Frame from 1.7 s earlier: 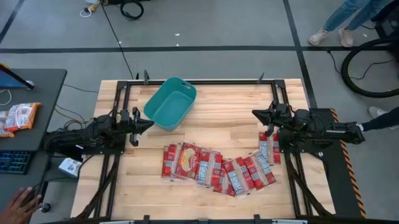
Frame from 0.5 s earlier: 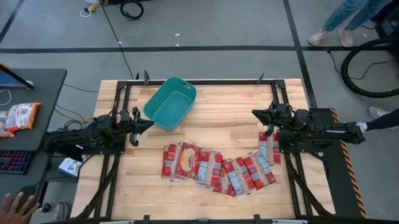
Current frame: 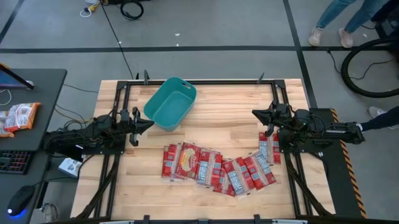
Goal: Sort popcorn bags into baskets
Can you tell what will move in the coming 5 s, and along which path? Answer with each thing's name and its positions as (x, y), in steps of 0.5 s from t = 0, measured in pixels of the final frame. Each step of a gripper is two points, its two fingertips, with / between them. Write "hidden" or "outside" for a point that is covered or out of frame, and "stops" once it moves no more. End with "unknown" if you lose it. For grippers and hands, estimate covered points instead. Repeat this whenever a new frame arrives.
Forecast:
robot's left gripper: (154, 122)/(154, 123) (154, 122)/(154, 123) (154, 122)/(154, 123) (153, 121)/(152, 121) (151, 119)/(150, 119) (158, 122)/(158, 123) (163, 124)/(162, 130) stops
robot's right gripper: (252, 111)/(252, 110) (252, 111)/(252, 110) (252, 111)/(252, 110) (255, 106)/(256, 105) (250, 111)/(250, 111) (229, 121)/(229, 119) (218, 135)/(219, 130) (223, 150)/(224, 146) (223, 166)/(224, 161) (221, 169)/(223, 161) (226, 169)/(227, 162)

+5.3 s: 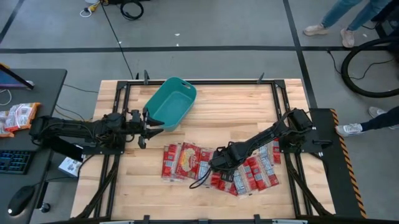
red popcorn bag: (244, 177) (245, 176) (235, 168) (220, 156) (207, 145) (193, 134) (180, 123) (169, 113) (164, 108) (159, 103) (166, 107)
robot's left gripper: (165, 123)/(164, 130) (165, 124)/(165, 130) (166, 124)/(165, 130) (174, 136)/(173, 142) (184, 135)/(183, 145) (174, 133)/(172, 142) (164, 128)/(161, 138) (160, 127)/(157, 136) stops
robot's right gripper: (227, 169)/(229, 162) (229, 165)/(229, 164) (223, 154)/(223, 154) (209, 138)/(209, 138) (203, 130)/(203, 130) (189, 122)/(189, 122) (174, 112)/(174, 112) (164, 97)/(164, 96) (156, 93)/(156, 93) (154, 93)/(154, 93) (161, 103)/(161, 103)

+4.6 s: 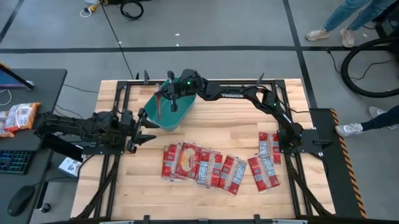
red popcorn bag: (158, 102) (168, 108) (174, 110) stops
robot's left gripper: (160, 127)/(157, 136) (160, 128)/(158, 137) (161, 128)/(158, 138) (161, 129)/(159, 138) (164, 138)/(162, 146) (173, 147)/(172, 155) (183, 151)/(182, 160) (197, 156)/(197, 165) (203, 159)/(203, 168) stops
robot's right gripper: (154, 94)/(154, 94) (163, 103)/(163, 103) (175, 106)/(175, 104) (179, 110)/(178, 105) (199, 138)/(198, 133) (207, 159)/(206, 154) (222, 168)/(221, 164) (237, 167)/(235, 160) (231, 178)/(230, 169) (224, 178)/(222, 170) (215, 174)/(213, 167)

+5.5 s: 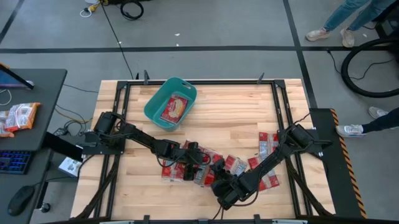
red popcorn bag: (208, 169) (208, 167) (206, 160) (198, 143) (179, 118) (174, 106) (173, 105) (174, 107) (172, 112) stops
robot's left gripper: (202, 162)/(201, 170) (201, 162)/(199, 170) (193, 153)/(193, 162) (180, 143)/(181, 152) (171, 141)/(172, 152) (168, 139)/(169, 149) (168, 139)/(169, 149) (168, 139)/(169, 149) (168, 139)/(169, 149) (171, 147)/(171, 157) (178, 158)/(177, 168)
robot's right gripper: (211, 171)/(209, 164) (209, 169)/(208, 168) (213, 156)/(213, 154) (203, 147)/(203, 145) (183, 119)/(184, 118) (171, 108)/(172, 107) (170, 107)/(171, 106) (173, 109)/(175, 106) (178, 103)/(183, 98) (190, 128)/(191, 120) (207, 143)/(209, 135)

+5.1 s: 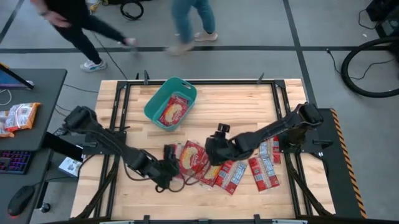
red popcorn bag: (190, 159) (190, 159) (191, 158) (191, 157) (191, 158) (194, 158) (197, 157) (199, 147) (191, 128) (175, 114) (171, 110)
robot's left gripper: (181, 162)/(179, 171) (191, 170)/(187, 182) (191, 166)/(187, 174) (189, 168)/(189, 169) (189, 161)/(189, 161) (193, 155)/(193, 156) (194, 158)/(194, 159) (182, 159)/(182, 164) (172, 157)/(173, 163) (167, 162)/(167, 169) (167, 163)/(167, 169)
robot's right gripper: (209, 144)/(211, 136) (217, 142)/(220, 134) (216, 144)/(219, 137) (207, 162)/(207, 153) (204, 170)/(203, 161) (200, 165)/(200, 156) (200, 158)/(200, 155) (207, 148)/(207, 147) (195, 128)/(195, 127) (180, 113)/(179, 112) (176, 105)/(175, 103)

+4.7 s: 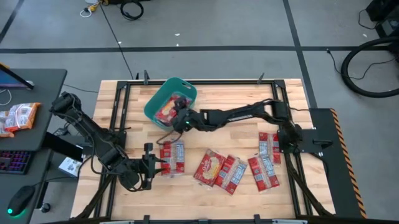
red popcorn bag: (174, 157) (174, 157) (174, 157) (174, 157) (174, 157) (174, 156) (173, 156) (177, 158) (180, 160) (183, 161) (185, 162)
robot's left gripper: (167, 163)/(167, 169) (167, 163)/(167, 169) (167, 162)/(167, 168) (169, 165)/(169, 171) (173, 169)/(172, 180) (174, 166)/(172, 176) (171, 167)/(171, 169) (175, 168)/(175, 169) (178, 165)/(178, 165) (180, 160)/(180, 161) (178, 155)/(178, 162)
robot's right gripper: (175, 108)/(175, 107) (181, 110)/(179, 106) (186, 109)/(184, 103) (197, 138)/(196, 131) (209, 148)/(210, 141) (210, 151)/(212, 144) (205, 155)/(206, 149) (191, 171)/(191, 163) (187, 169)/(186, 161) (185, 166)/(185, 160) (189, 160)/(189, 158)

